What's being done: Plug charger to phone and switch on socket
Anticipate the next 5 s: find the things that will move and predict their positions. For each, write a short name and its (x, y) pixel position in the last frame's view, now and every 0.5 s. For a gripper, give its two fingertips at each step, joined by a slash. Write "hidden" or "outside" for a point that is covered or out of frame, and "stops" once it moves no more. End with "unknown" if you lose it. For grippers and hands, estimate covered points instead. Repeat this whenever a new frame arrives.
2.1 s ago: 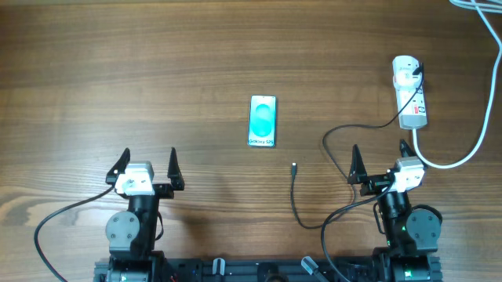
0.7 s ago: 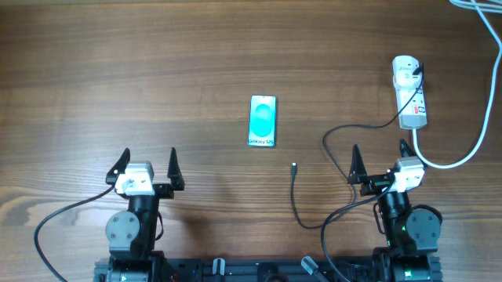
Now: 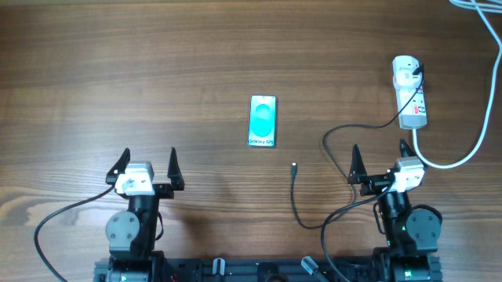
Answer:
robot's left gripper: (129, 150)/(173, 150) (163, 146)/(203, 162) (171, 142)/(211, 170) (171, 117)/(208, 131) (201, 124)/(244, 123) (229, 118)/(270, 117) (243, 115)/(279, 110) (247, 117)/(282, 115) (247, 115)/(281, 118) (247, 119)/(282, 121) (249, 120)/(283, 121)

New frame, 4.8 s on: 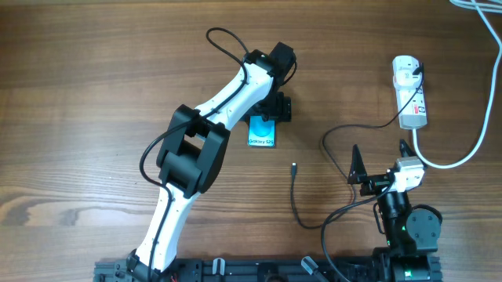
blue-screen smartphone: (262, 121) (263, 121) (262, 123) (263, 120) (258, 105) (248, 82) (242, 69) (246, 71) stops
robot's left gripper: (248, 120)/(283, 121) (250, 120)/(281, 121) (253, 120)/(278, 121) (246, 119)/(272, 110) (256, 103)/(267, 79) (256, 84)/(258, 56) (242, 80)/(242, 50) (248, 83)/(248, 53) stops

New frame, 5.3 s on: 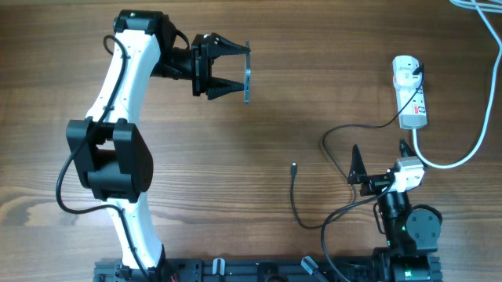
robot's right gripper: (356, 146)/(399, 141) (356, 146)/(399, 141) (342, 172)/(351, 148) (315, 117)/(331, 123) (314, 139)/(349, 152) (229, 107)/(277, 98) (229, 84)/(266, 85) (235, 78)/(252, 79) (245, 76)/(246, 76) (254, 69)/(255, 70) (247, 76)/(247, 78)

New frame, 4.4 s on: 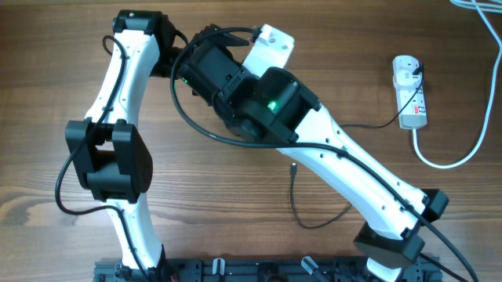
blue-screen smartphone: hidden hidden hidden hidden hidden (219, 89) (219, 89) (219, 89) (219, 89) (220, 87) (229, 82)
robot's left gripper: (246, 88)/(246, 42) (246, 78)/(246, 52) (245, 65)/(245, 64) (241, 75)/(241, 74) (215, 85)/(216, 84) (215, 85)/(215, 84) (215, 86)/(215, 85) (215, 86)/(215, 85) (215, 86)/(215, 85) (215, 86)/(215, 85) (225, 71)/(226, 70)
robot's right gripper: (249, 72)/(251, 73) (248, 76)/(248, 78) (243, 69)/(244, 75) (295, 63)/(344, 88) (273, 159)/(314, 158) (283, 173)/(304, 174) (286, 170)/(303, 172) (290, 176)/(299, 177) (288, 178)/(296, 180) (291, 178)/(296, 179) (284, 171)/(284, 171)

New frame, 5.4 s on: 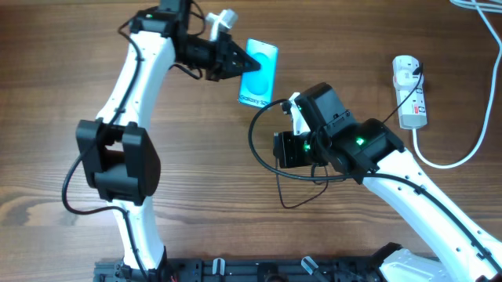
blue-screen smartphone: (258, 73) (266, 69) (271, 68) stops
black charger cable: (327, 150) (321, 143) (318, 140) (318, 139) stops
robot's left gripper: (257, 66)/(258, 66) (265, 63)/(266, 62) (271, 61)/(271, 61) stops
robot's right gripper: (276, 152)/(276, 152) (268, 139)/(268, 139) (265, 133)/(265, 133) (264, 130)/(265, 130) stops

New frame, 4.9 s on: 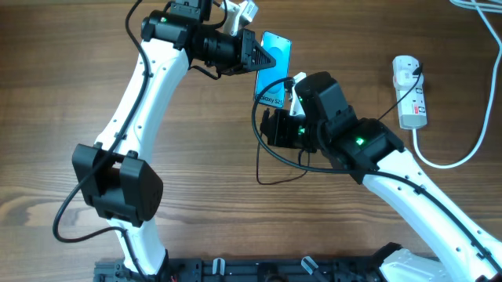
blue-screen smartphone: (273, 69) (273, 69) (273, 69) (273, 69) (272, 69) (271, 70) (268, 79) (264, 108) (265, 116) (263, 122) (262, 124)
black charger cable: (315, 137) (315, 137) (315, 136) (315, 136) (315, 137) (317, 138) (316, 140) (318, 150) (320, 153) stops
robot's left gripper: (273, 62)/(273, 62) (273, 62)/(273, 62) (273, 62)/(273, 62) (273, 62)/(273, 62) (273, 63)/(273, 63) (272, 64)/(273, 64) (261, 69)/(262, 69) (258, 106)/(258, 105) (268, 114)/(268, 113) (249, 120)/(265, 117) (197, 103)/(233, 95)
robot's right gripper: (263, 127)/(263, 127) (262, 125)/(263, 125) (262, 125)/(262, 125) (263, 124)/(263, 124) (261, 125)/(262, 125) (264, 124)/(264, 124) (254, 124)/(277, 126) (267, 145)/(305, 146) (268, 144)/(307, 147) (271, 141)/(310, 146) (378, 86)/(416, 108)

